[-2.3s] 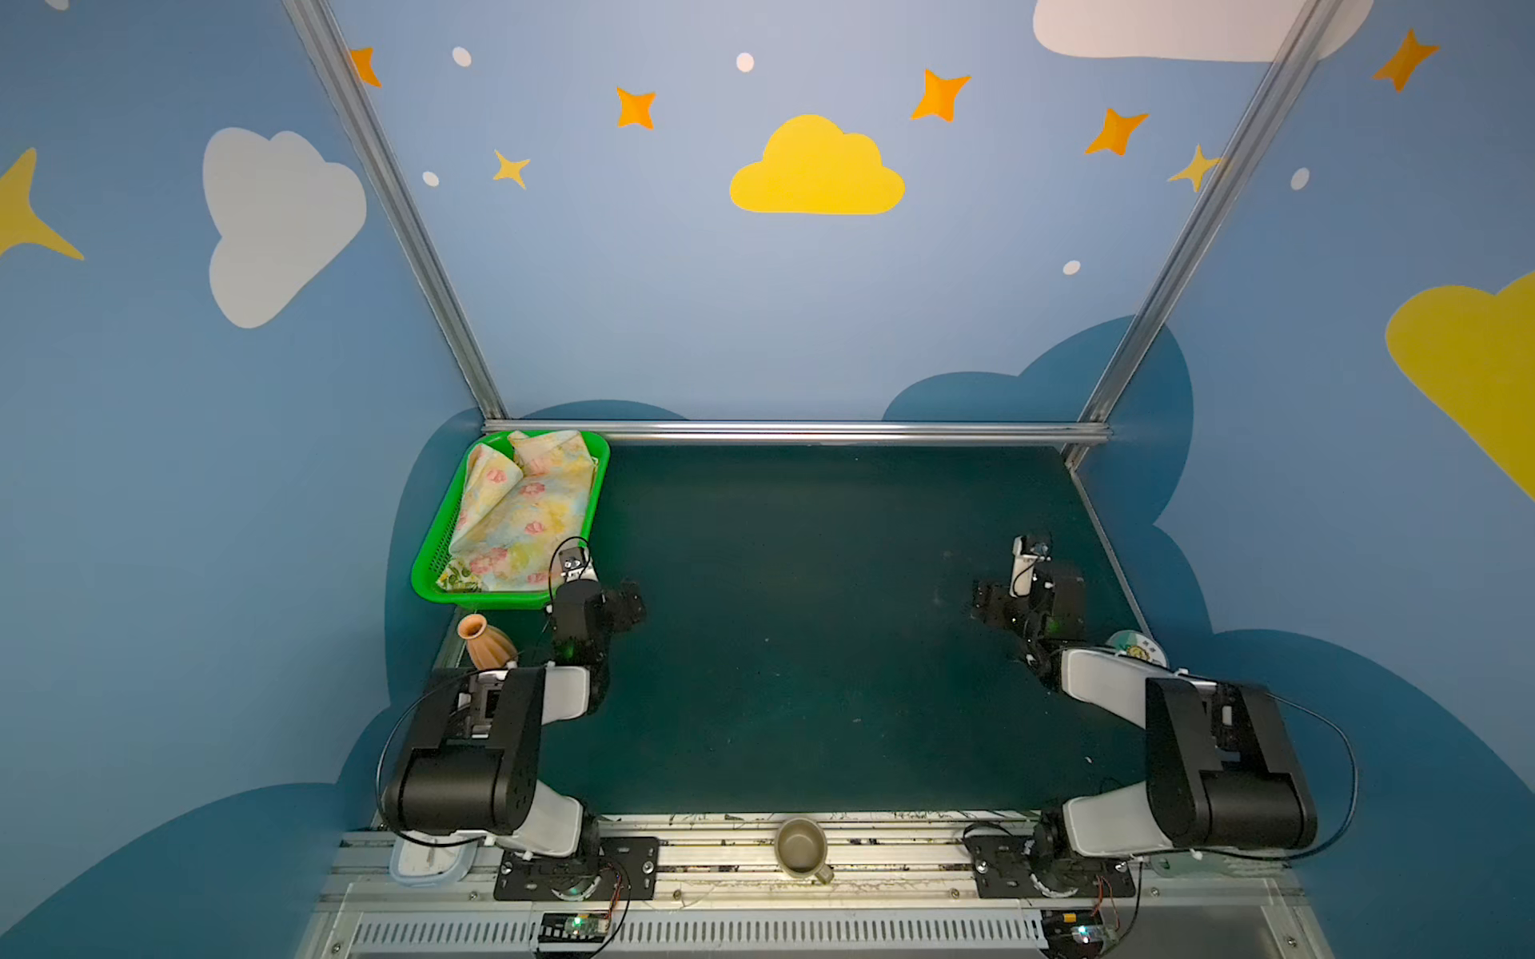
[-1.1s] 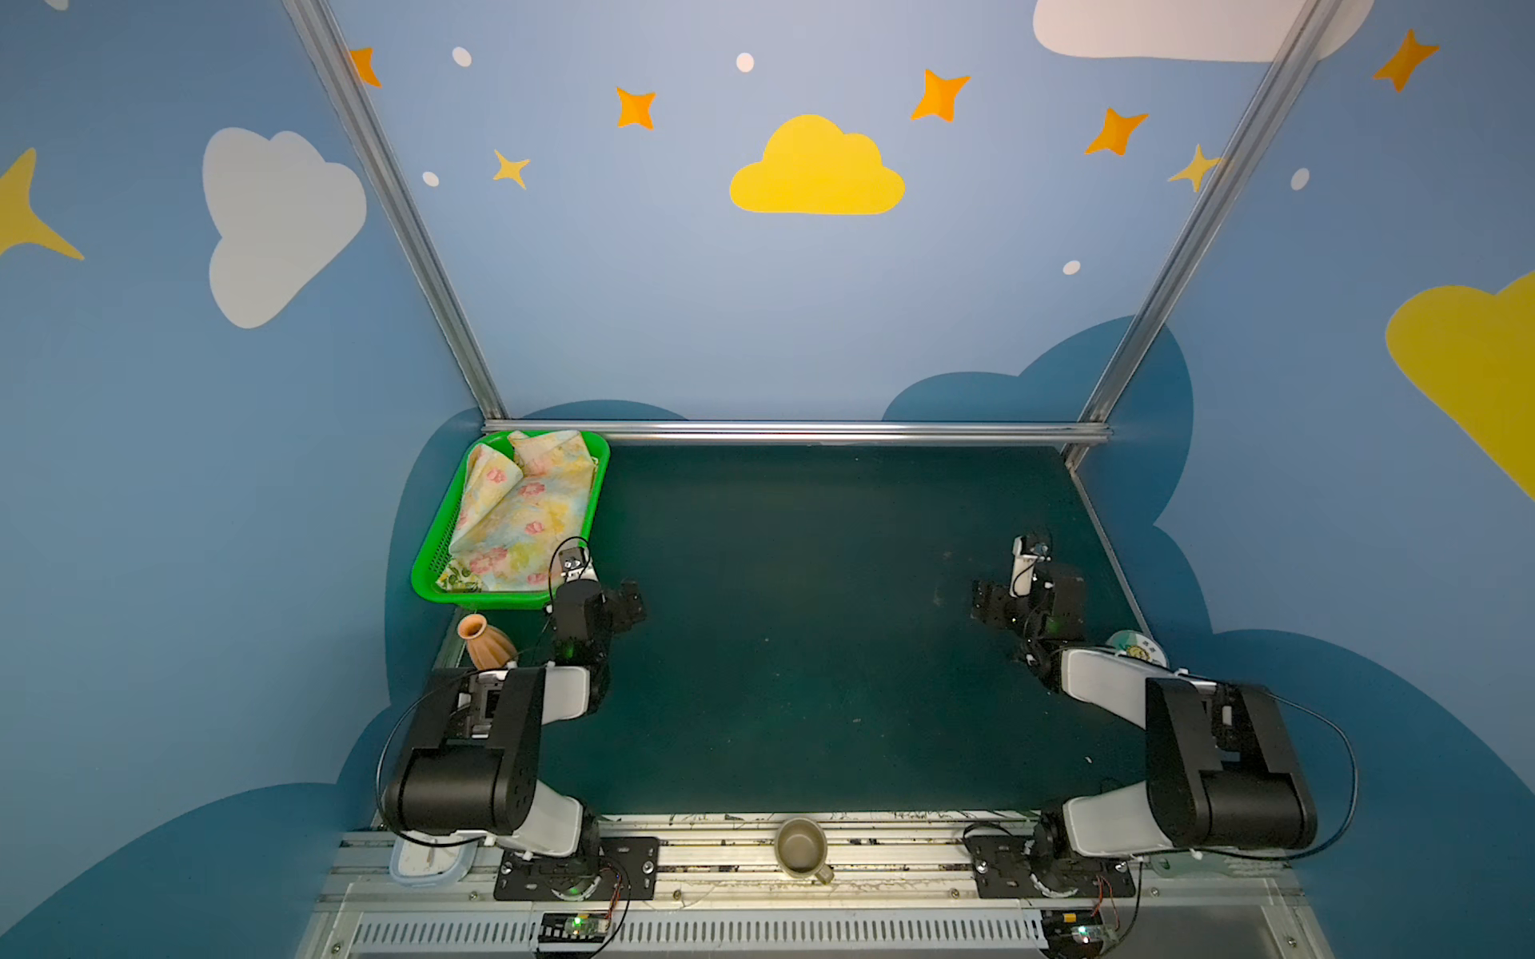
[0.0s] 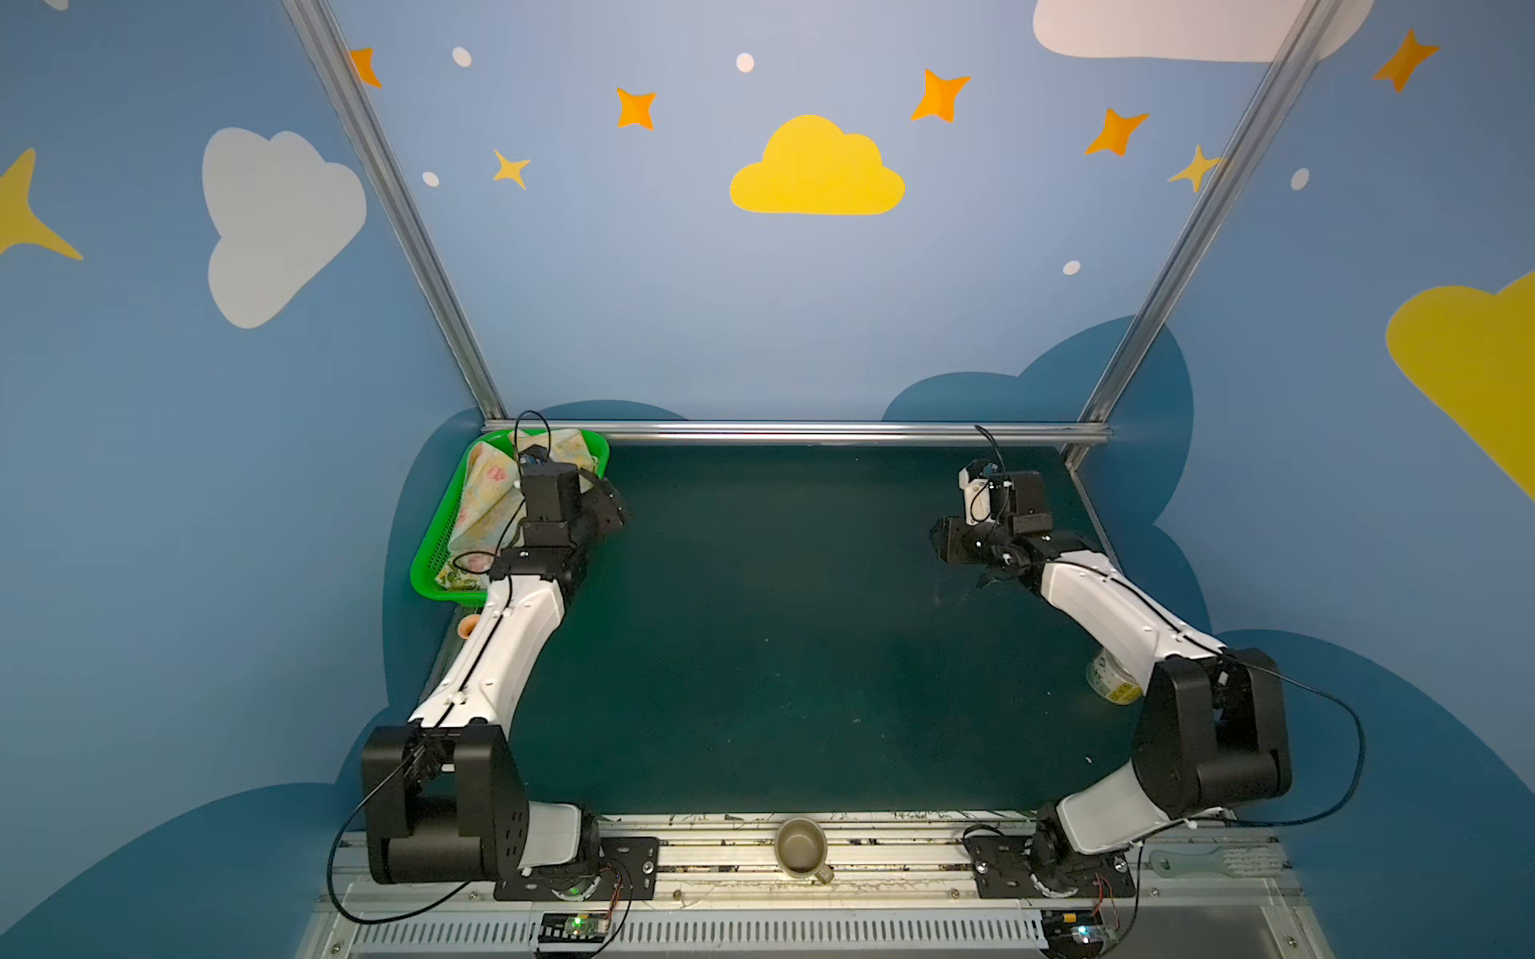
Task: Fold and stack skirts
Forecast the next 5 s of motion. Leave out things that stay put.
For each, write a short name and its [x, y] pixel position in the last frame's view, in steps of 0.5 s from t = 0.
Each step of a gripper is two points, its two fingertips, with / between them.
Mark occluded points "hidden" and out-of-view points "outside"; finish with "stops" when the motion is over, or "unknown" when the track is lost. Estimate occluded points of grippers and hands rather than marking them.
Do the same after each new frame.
pastel floral skirt: [523, 511] [523, 511] [523, 511] [523, 511] [523, 511] [523, 511] [526, 510] [529, 505] [531, 488] [569, 454] [697, 460]
robot's left gripper: [574, 516]/[610, 488] [497, 547]/[522, 504] [496, 559]/[526, 524] [511, 559]/[531, 542] [519, 552]/[523, 549] [503, 567]/[541, 538] [525, 555]/[525, 554] [516, 515]/[516, 515] [497, 437]/[498, 436] [545, 337]/[545, 337] [685, 308]/[686, 308]
robot's right gripper: [932, 534]/[962, 535] [894, 516]/[919, 518] [878, 521]/[899, 525] [875, 519]/[894, 523] [874, 522]/[892, 526] [873, 523]/[891, 527] [872, 520]/[889, 524] [867, 518]/[885, 522] [869, 503]/[887, 507] [876, 497]/[893, 500] [889, 498]/[908, 500]

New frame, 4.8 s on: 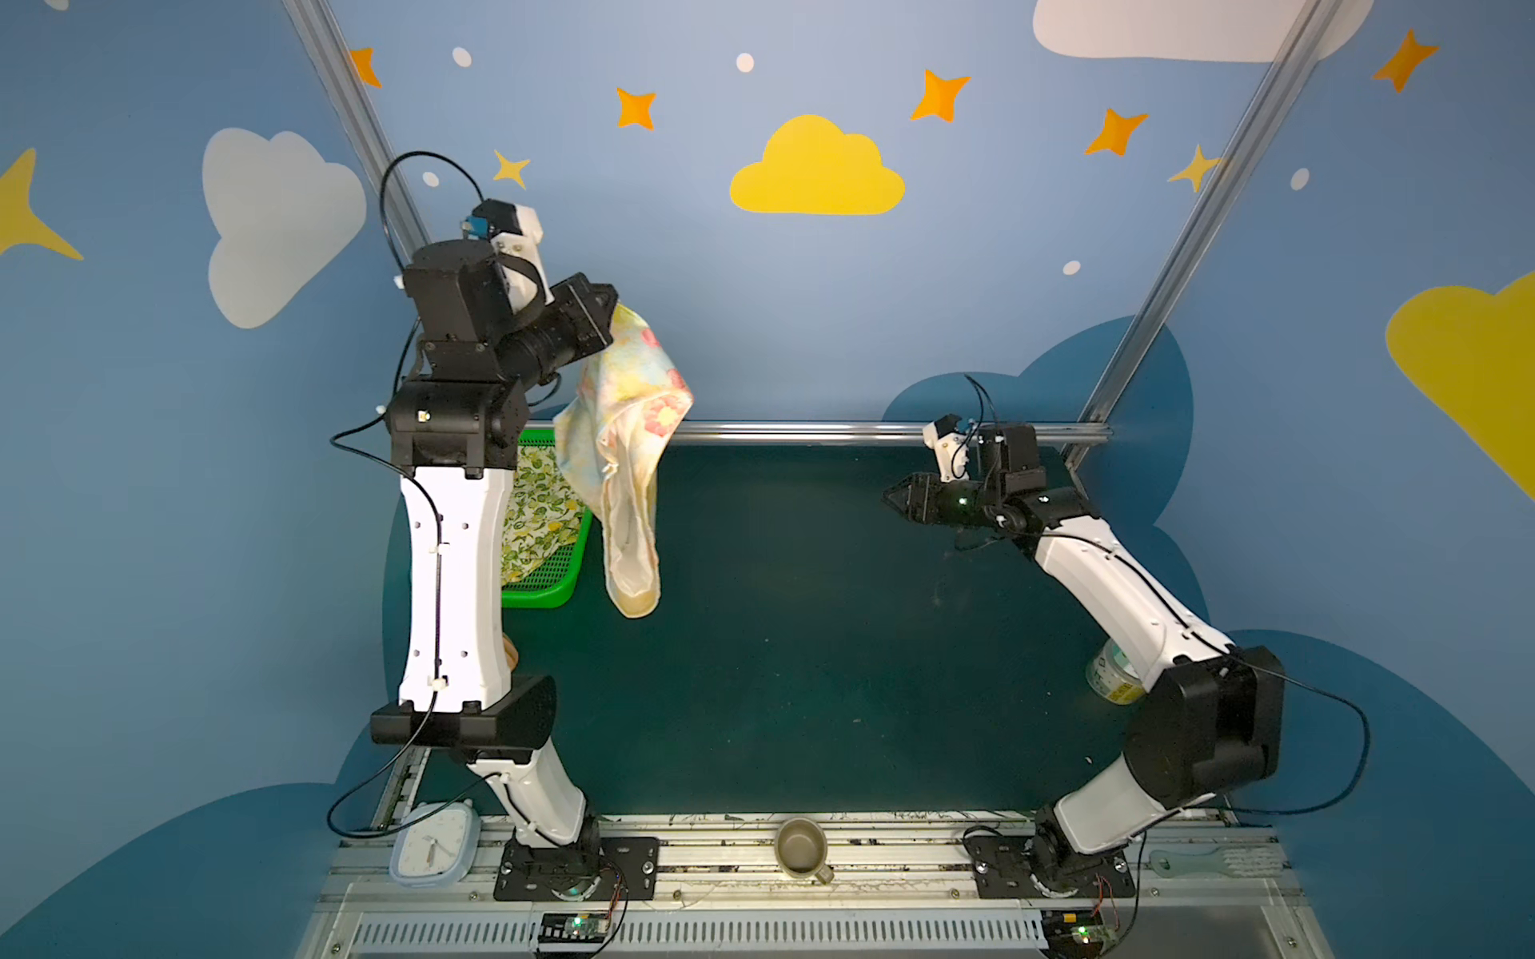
pastel floral skirt: [624, 434] [758, 498] [809, 549] [821, 549] [815, 549] [817, 549] [817, 549] [814, 546] [809, 534] [811, 539] [809, 524]
robot's left gripper: [610, 291]/[611, 290] [781, 401]/[781, 401] [843, 502]/[857, 493] [766, 588]/[799, 561] [763, 652]/[795, 624] [776, 636]/[801, 615] [784, 620]/[787, 618] [781, 620]/[781, 619] [722, 553]/[723, 553] [669, 498]/[670, 497] [666, 477]/[667, 477]
robot's right gripper: [882, 496]/[900, 498] [909, 512]/[931, 513] [922, 527]/[945, 528] [888, 563]/[909, 564] [856, 591]/[876, 594] [866, 594]/[891, 596] [871, 587]/[899, 591] [868, 579]/[868, 579] [891, 510]/[891, 510] [917, 508]/[917, 508] [907, 488]/[907, 488]

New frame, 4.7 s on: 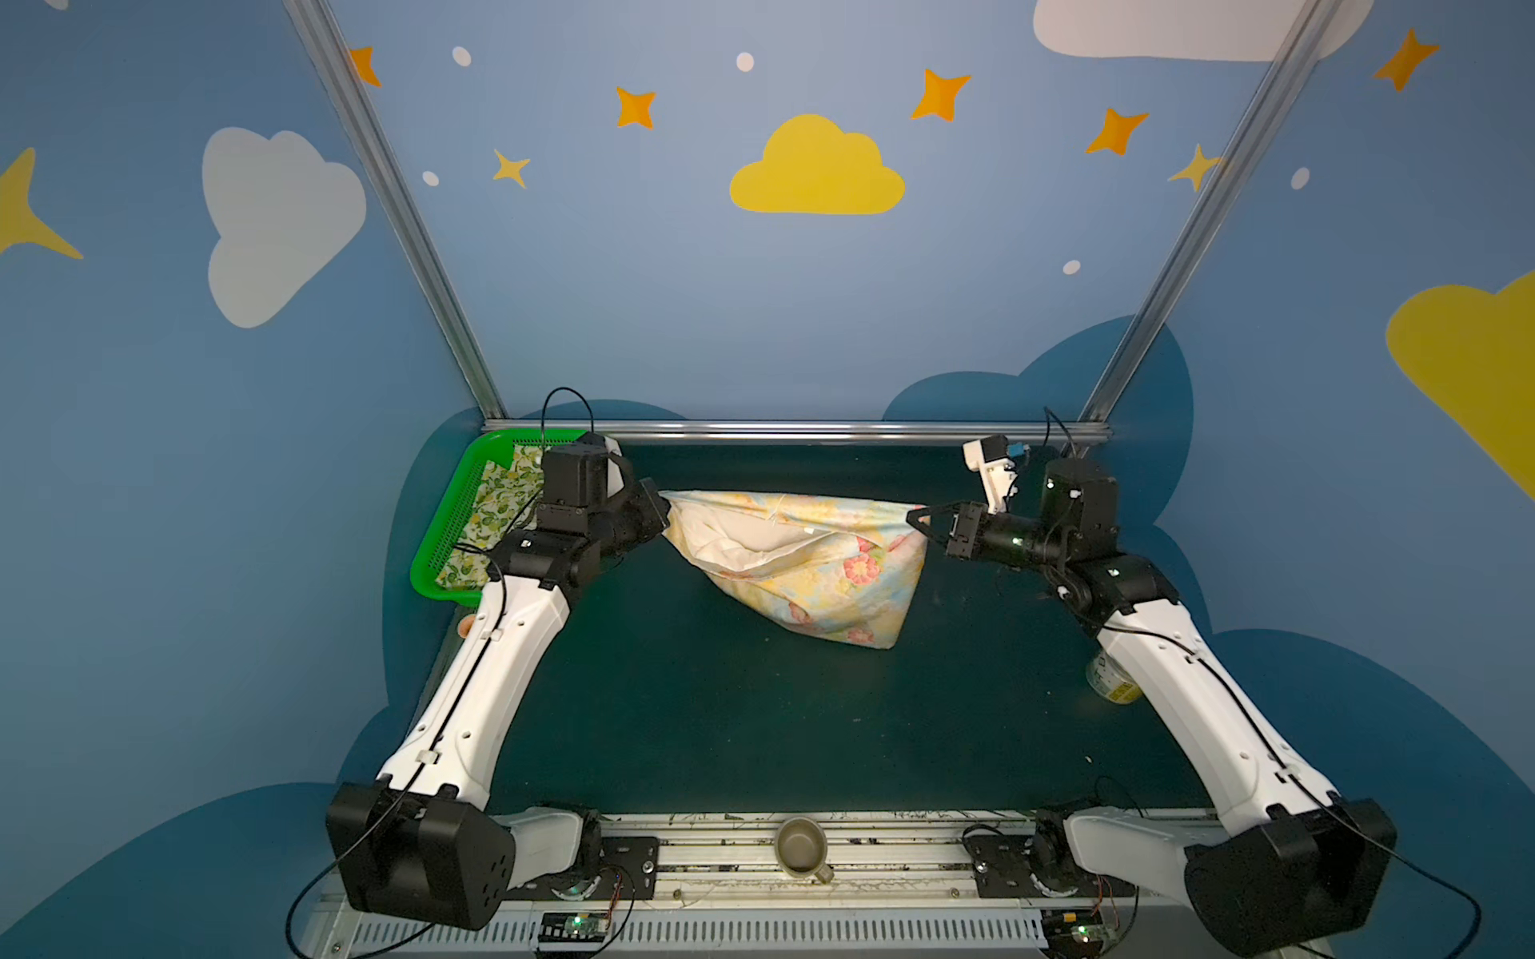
pastel floral skirt: [811, 559] [808, 501] [803, 520] [805, 556] [806, 592] [806, 595] [806, 595] [806, 595] [805, 587] [804, 563] [805, 578]
robot's left gripper: [661, 504]/[661, 504] [680, 433]/[680, 433] [700, 502]/[700, 502] [690, 649]/[726, 626] [684, 675]/[717, 654] [673, 689]/[696, 671] [679, 682]/[695, 669] [694, 675]/[695, 674] [695, 675]/[696, 674] [697, 639]/[697, 639] [652, 497]/[652, 497]
robot's right gripper: [914, 515]/[914, 515] [917, 448]/[917, 448] [921, 508]/[921, 508] [907, 604]/[920, 615] [899, 646]/[916, 655] [913, 671]/[929, 681] [917, 667]/[932, 678] [914, 685]/[930, 699] [909, 679]/[920, 690] [912, 647]/[912, 647] [954, 526]/[954, 526]

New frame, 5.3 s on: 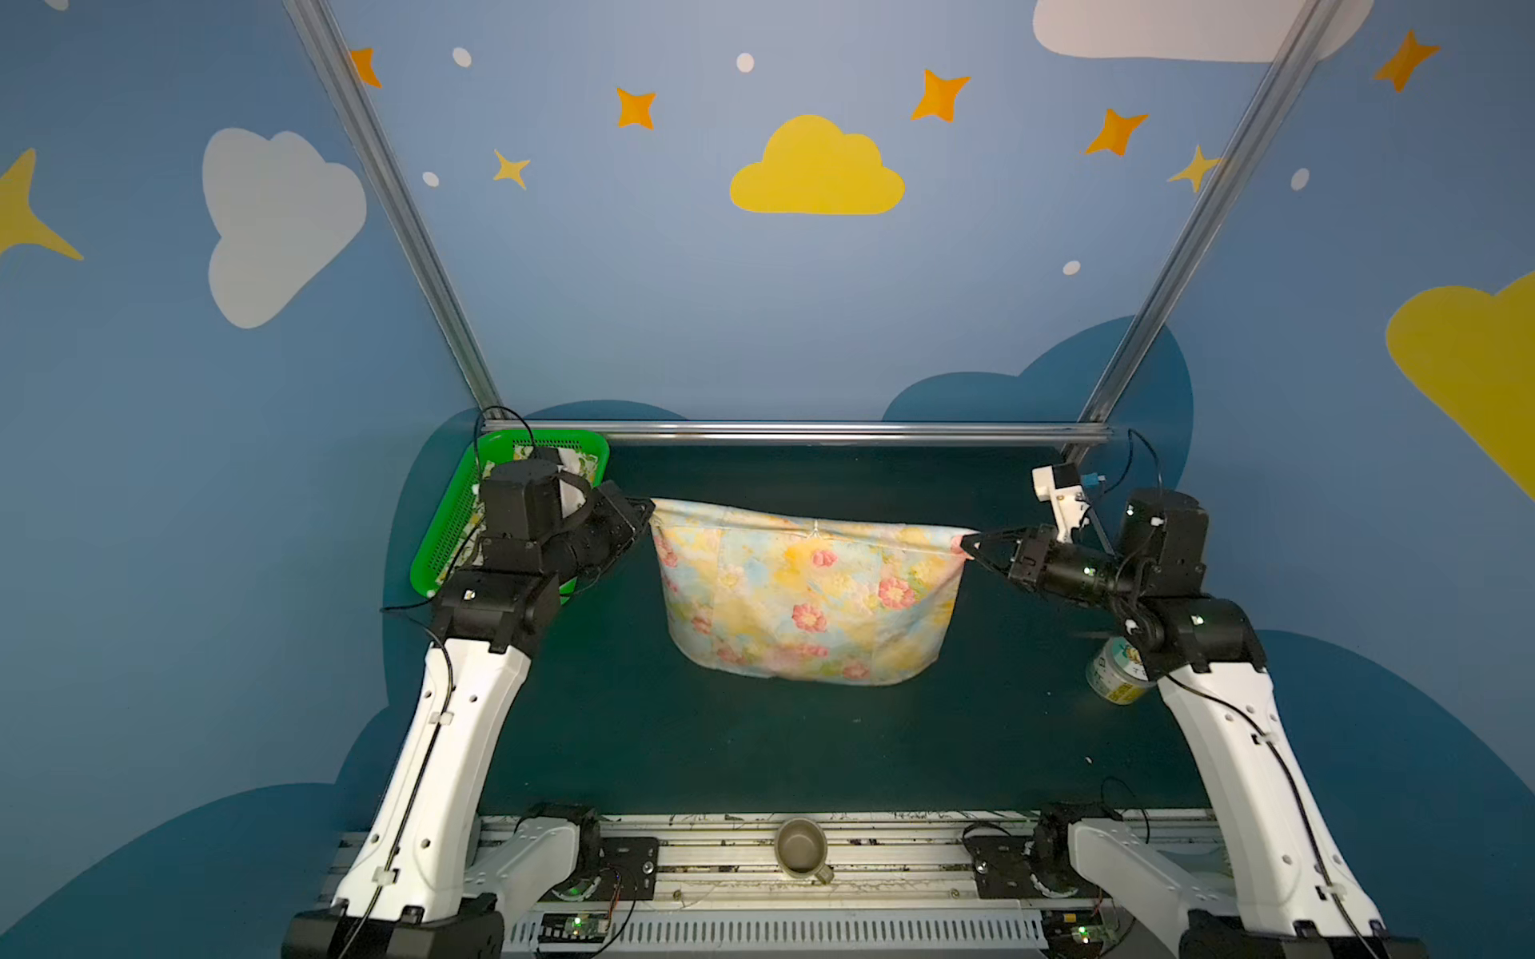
pastel floral skirt: [806, 592] [813, 515] [817, 503] [808, 579] [806, 588] [806, 594] [802, 590] [798, 584] stops
robot's left gripper: [646, 504]/[646, 504] [677, 414]/[677, 414] [687, 495]/[688, 495] [703, 661]/[703, 661] [691, 667]/[692, 665] [669, 643]/[698, 619] [698, 630]/[725, 609] [717, 648]/[744, 630] [753, 658]/[779, 639] [732, 652]/[761, 634] [707, 668]/[737, 652]
robot's right gripper: [967, 540]/[967, 540] [958, 453]/[958, 453] [940, 519]/[940, 519] [913, 654]/[913, 654] [919, 664]/[919, 664] [927, 631]/[943, 642] [904, 640]/[915, 647] [905, 661]/[911, 665] [908, 609]/[912, 613] [924, 591]/[929, 596] [922, 631]/[929, 635]

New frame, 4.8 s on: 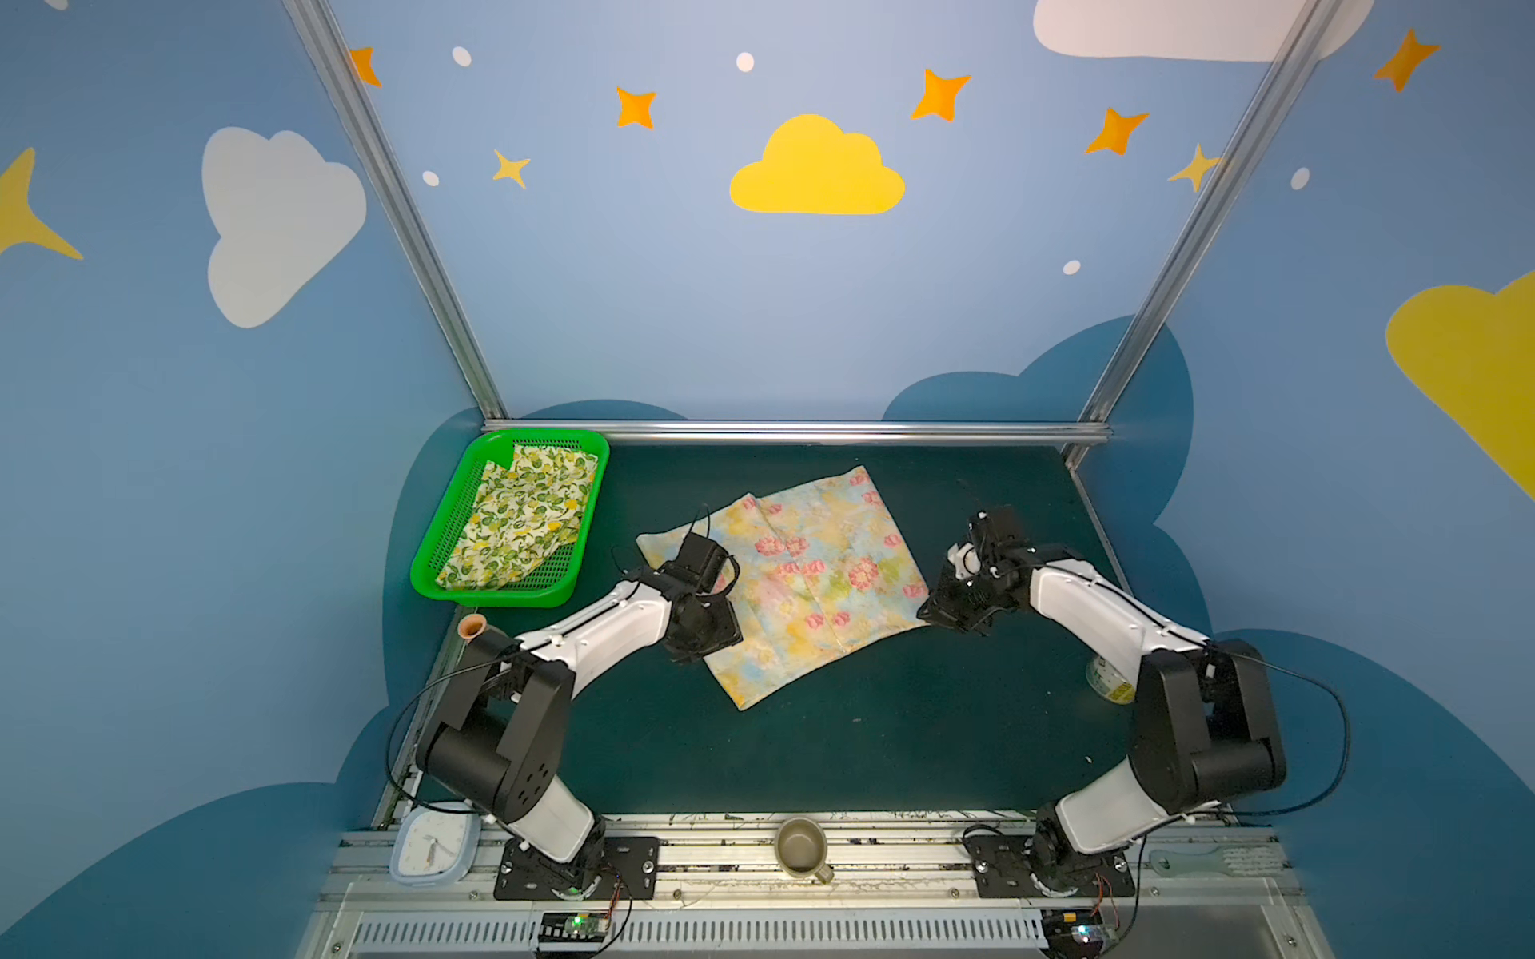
pastel floral skirt: [794, 578] [794, 578] [816, 578] [829, 579] stops
robot's left gripper: [707, 653]/[737, 637] [726, 676]/[753, 664] [792, 679]/[810, 672] [826, 689]/[861, 678] [745, 684]/[776, 662] [662, 644]/[686, 610] [677, 625]/[696, 598] [683, 616]/[696, 599] [688, 606]/[688, 605] stops
robot's right gripper: [920, 614]/[927, 618] [925, 645]/[932, 649] [926, 652]/[933, 655] [917, 660]/[928, 664] [876, 686]/[895, 685] [844, 671]/[861, 667] [847, 652]/[862, 650] [855, 647]/[869, 647] [858, 668]/[877, 662] [841, 709]/[861, 692] [845, 710]/[865, 690]

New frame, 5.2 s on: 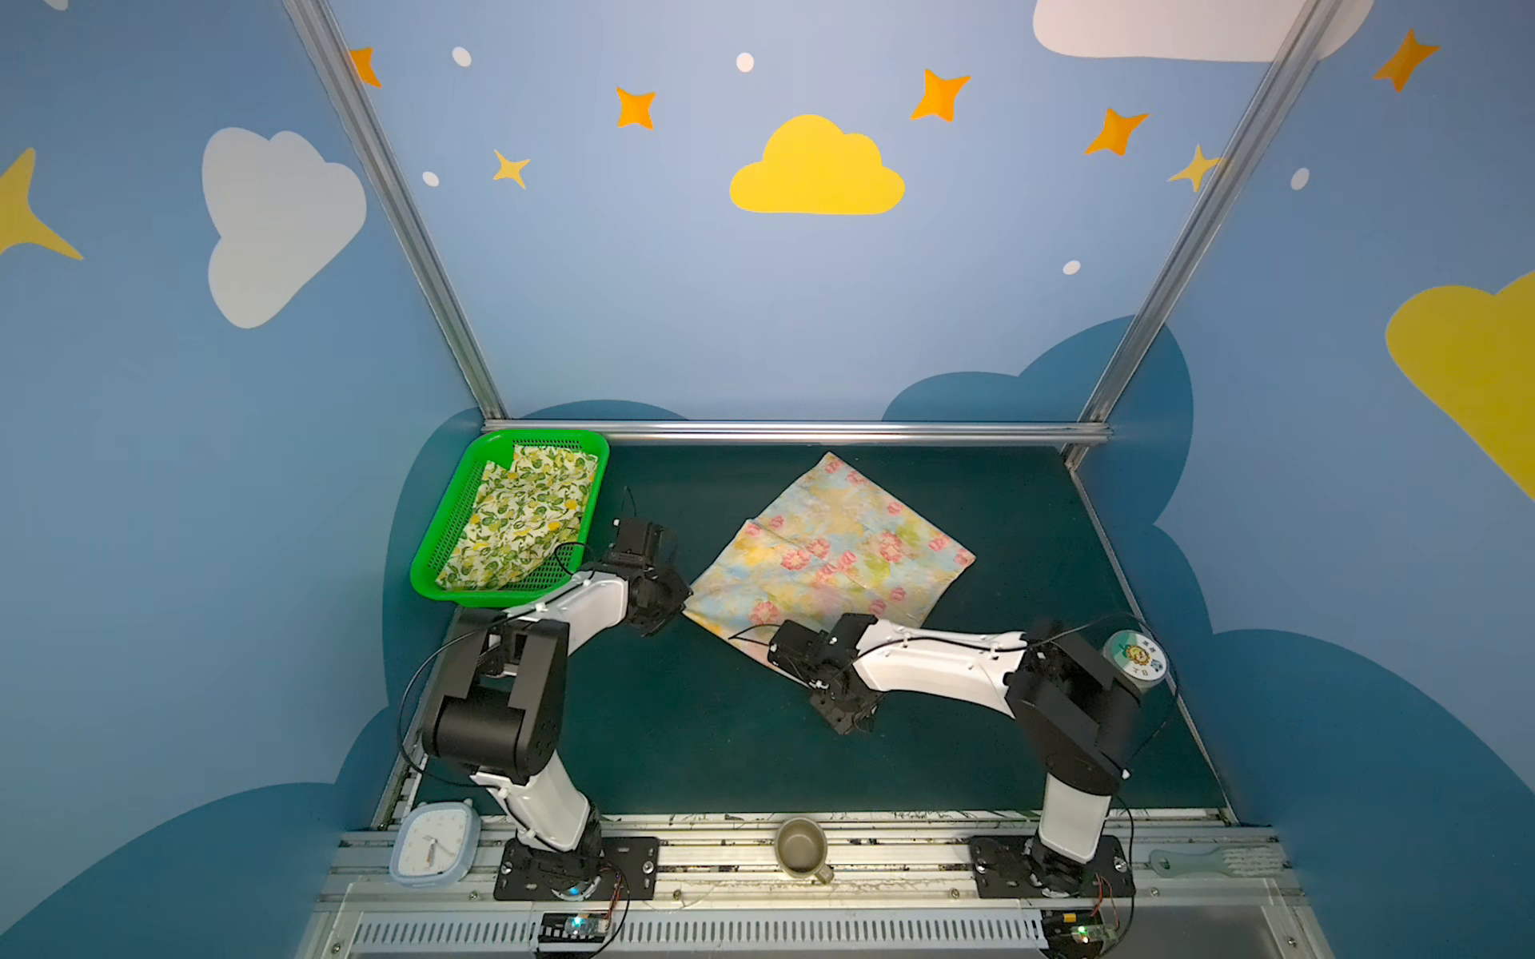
pastel floral skirt: [830, 580] [824, 580] [821, 580] [817, 575] [811, 566] [793, 568] [776, 593] [764, 601] [753, 607] stops
robot's left gripper: [681, 606]/[681, 605] [673, 605]/[673, 605] [671, 605]/[671, 604] [669, 603]/[669, 602] [659, 566]/[660, 566] [636, 562]/[636, 562] [619, 584]/[620, 583] [596, 604]/[596, 603] [602, 581]/[602, 581] [626, 544]/[626, 544] [653, 518]/[653, 517]
robot's right gripper: [847, 713]/[866, 693] [849, 713]/[863, 697] [847, 715]/[858, 702] [848, 711]/[848, 711] [837, 689]/[837, 689] [833, 687]/[833, 687] [818, 712]/[818, 712] [792, 747]/[792, 747] [784, 737]/[784, 737] [811, 678]/[811, 678] [819, 661]/[819, 661]

